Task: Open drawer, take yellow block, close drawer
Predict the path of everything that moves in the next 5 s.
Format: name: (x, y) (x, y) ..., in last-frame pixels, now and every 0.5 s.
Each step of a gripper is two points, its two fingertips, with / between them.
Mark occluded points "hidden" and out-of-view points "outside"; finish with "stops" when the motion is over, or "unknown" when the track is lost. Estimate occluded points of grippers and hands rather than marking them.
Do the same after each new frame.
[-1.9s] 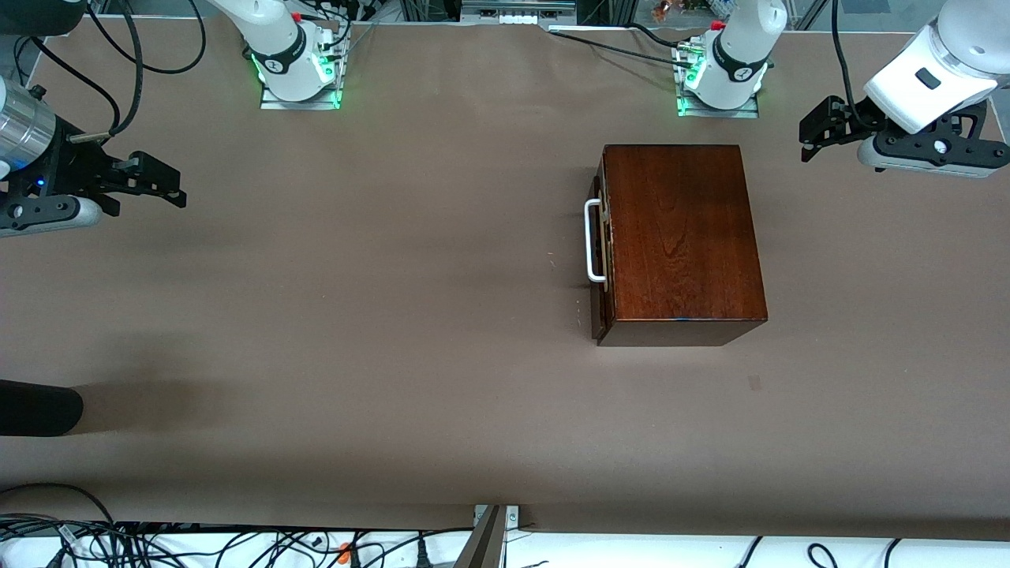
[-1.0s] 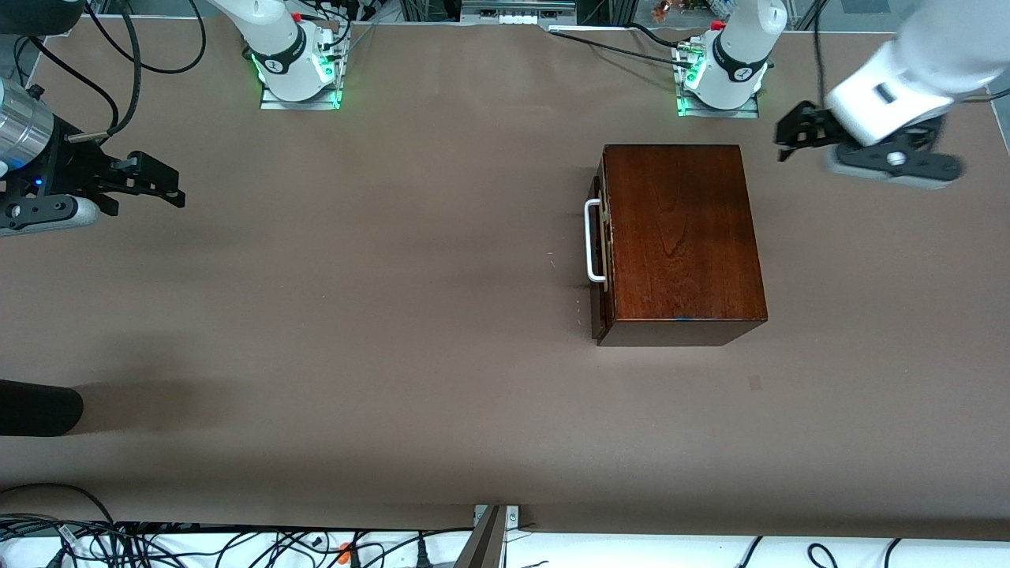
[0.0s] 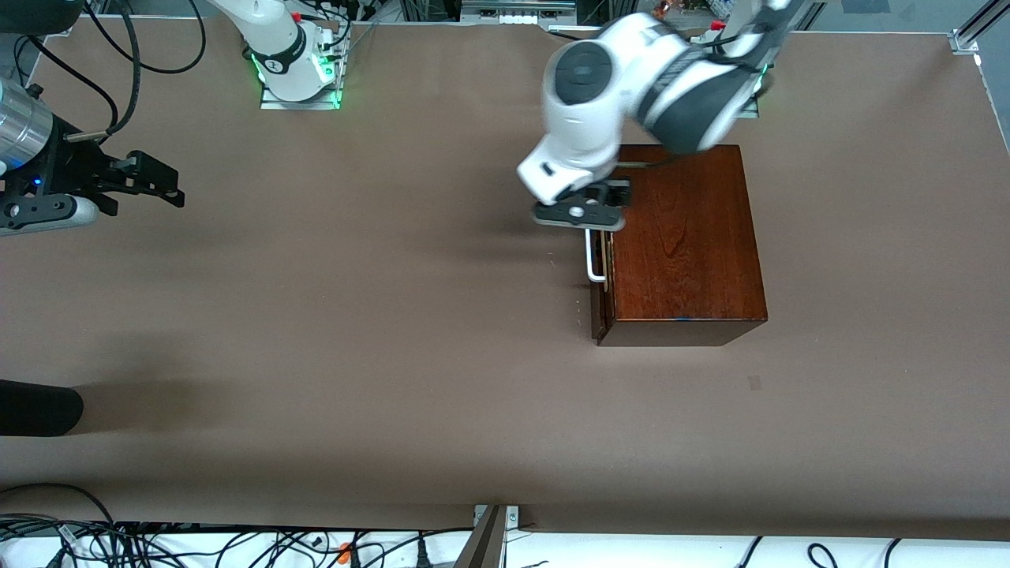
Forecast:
wooden drawer with white handle: (671, 245) (671, 245) (671, 245) (671, 245) (666, 245) (650, 245) (637, 245) (628, 245) stops
robot's left gripper: (558, 204)/(609, 209) (547, 215)/(593, 215) (554, 219)/(599, 220) (551, 230)/(594, 229) (546, 232)/(588, 230) (530, 232)/(573, 231) (515, 230)/(558, 231) (503, 229)/(546, 230) (508, 223)/(552, 222) (531, 198)/(583, 196) (632, 192)/(695, 195)

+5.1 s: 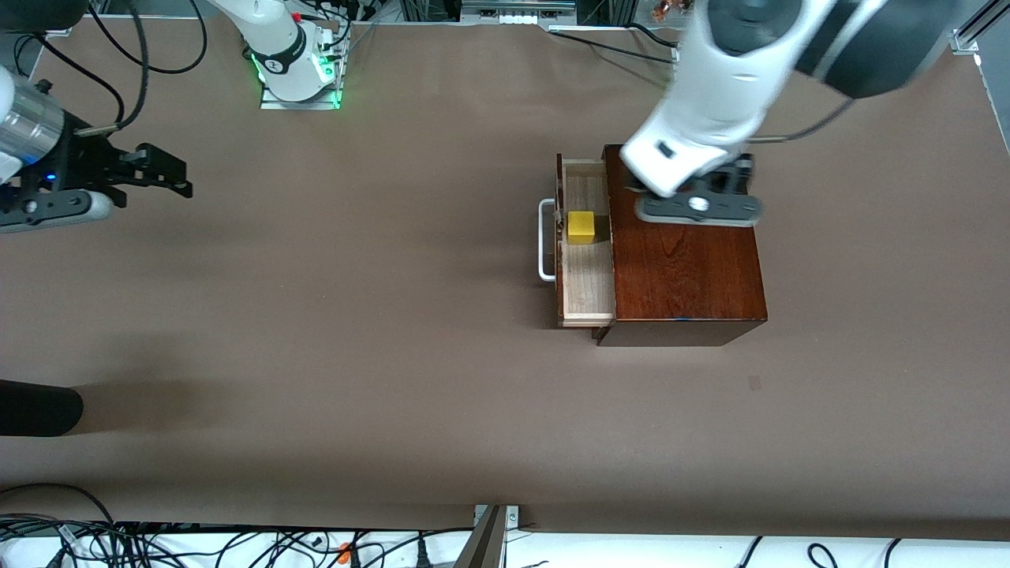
yellow block: (581, 227) (581, 227) (581, 227) (581, 227) (581, 227) (581, 227) (581, 227) (581, 227) (580, 222) (579, 210) (525, 222)
robot's left gripper: (646, 194)/(710, 197) (723, 213)/(789, 218) (831, 214)/(902, 218) (831, 207)/(896, 209) (827, 200)/(890, 199) (823, 198)/(881, 196) (833, 195)/(892, 192) (835, 194)/(894, 191) stops
robot's right gripper: (128, 199)/(189, 191) (216, 202)/(272, 183) (364, 231)/(408, 195) (494, 216)/(517, 177) (558, 223)/(568, 186) (571, 232)/(573, 194) (579, 241)/(581, 204) (577, 244)/(580, 208) (579, 240)/(581, 219) (577, 227)/(582, 204) (541, 212)/(554, 186)

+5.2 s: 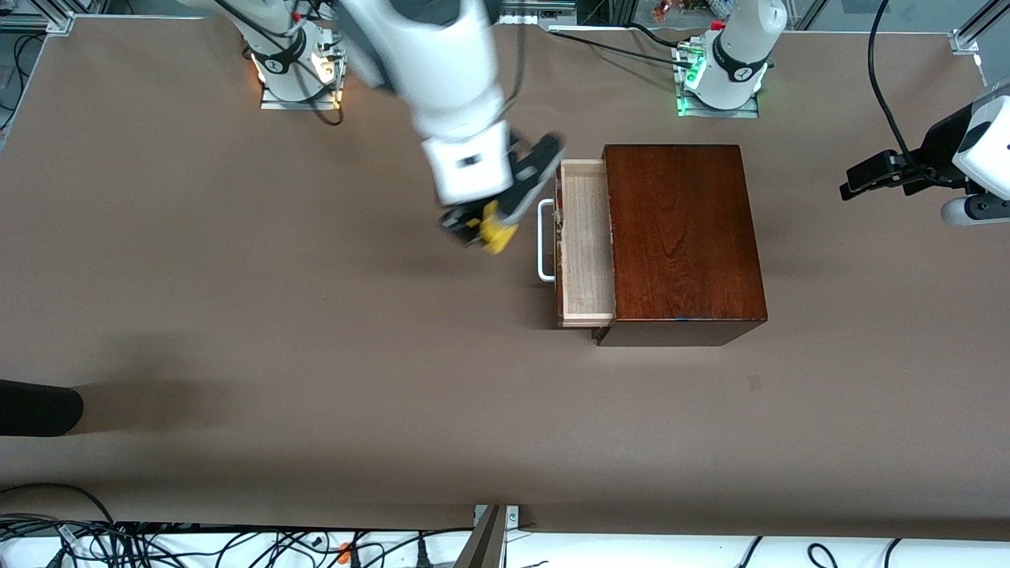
yellow block: (496, 230) (382, 280) (283, 283) (262, 284) (274, 295) (281, 302) stops
robot's left gripper: (845, 193)/(903, 188) (846, 192)/(904, 188) (845, 192)/(904, 187) (842, 191)/(901, 187) (822, 193)/(880, 191) (777, 191)/(834, 201) (660, 168)/(706, 201) (558, 177)/(580, 227) (528, 203)/(525, 249) (529, 207)/(523, 250) (530, 214)/(523, 255)
robot's right gripper: (486, 240)/(506, 213) (360, 288)/(391, 266) (258, 285)/(288, 272) (245, 287)/(272, 281) (257, 296)/(283, 294) (263, 306)/(288, 303) (259, 310)/(288, 307) (216, 302)/(264, 294) (159, 244)/(217, 232) (120, 212)/(184, 199) (111, 210)/(175, 197)

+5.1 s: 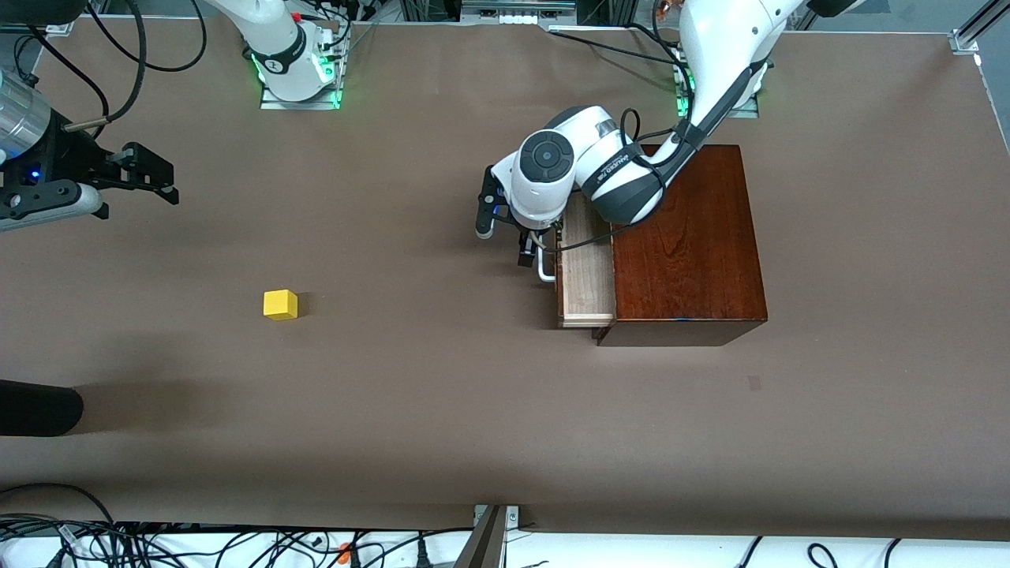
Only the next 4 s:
wooden drawer with white handle: (623, 245) (642, 245) (665, 245) stops
robot's left gripper: (531, 215)/(525, 256) (546, 218)/(539, 260) (575, 233)/(568, 275) (575, 233)/(568, 275) (579, 232)/(572, 274) (571, 228)/(562, 271) (571, 205)/(578, 253) (655, 184)/(694, 229) (767, 202)/(831, 226)

